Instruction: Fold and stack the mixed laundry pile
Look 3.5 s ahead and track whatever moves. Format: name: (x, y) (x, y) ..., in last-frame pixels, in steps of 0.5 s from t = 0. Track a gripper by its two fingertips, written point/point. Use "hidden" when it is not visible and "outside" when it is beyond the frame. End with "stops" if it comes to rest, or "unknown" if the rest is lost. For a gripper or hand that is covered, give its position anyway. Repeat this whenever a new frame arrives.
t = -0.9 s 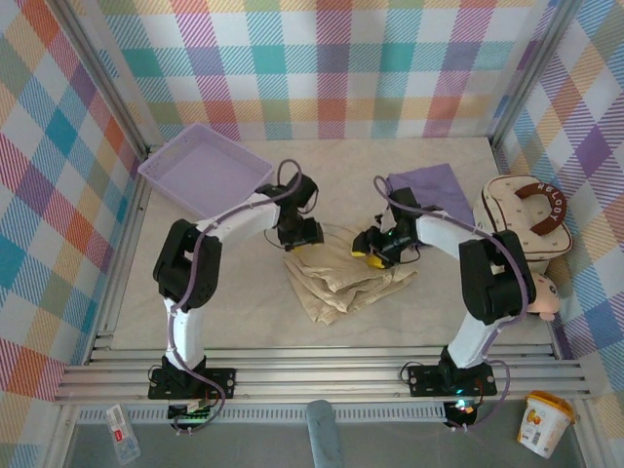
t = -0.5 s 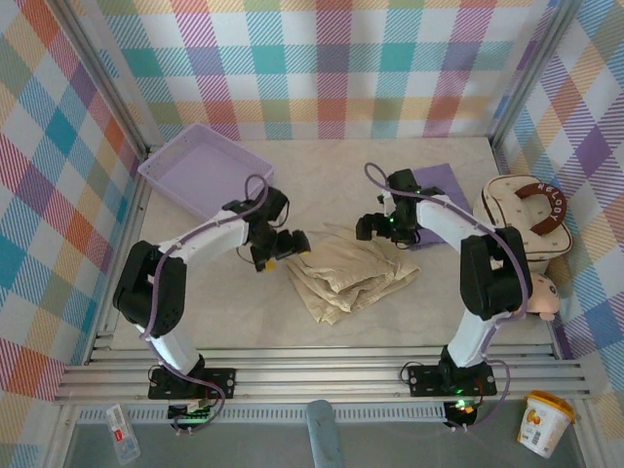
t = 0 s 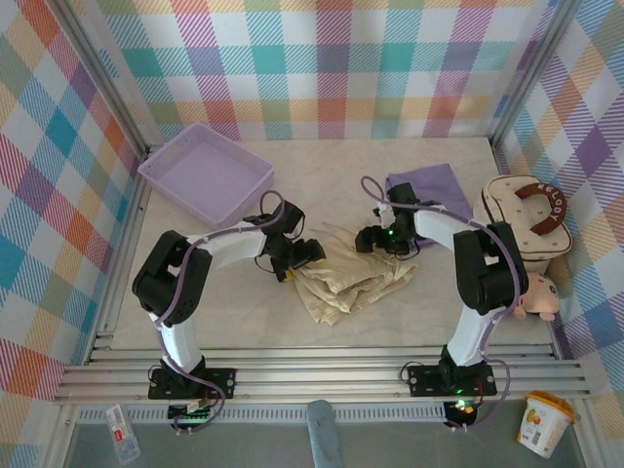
beige garment: (345, 272) (377, 247) (410, 221) (433, 210) stops
robot's left gripper: (296, 275)/(320, 262) (320, 241)/(321, 241) (374, 180)/(375, 179) (392, 208)/(401, 199) (342, 196)/(368, 180) (257, 207)/(292, 201) (184, 248)/(219, 243) (185, 236)/(218, 229)
robot's right gripper: (359, 251)/(383, 252) (374, 247)/(376, 247) (429, 182)/(431, 184) (461, 195)/(465, 198) (452, 172)/(475, 191) (398, 217)/(428, 222) (404, 235)/(435, 235) (413, 227)/(444, 227)

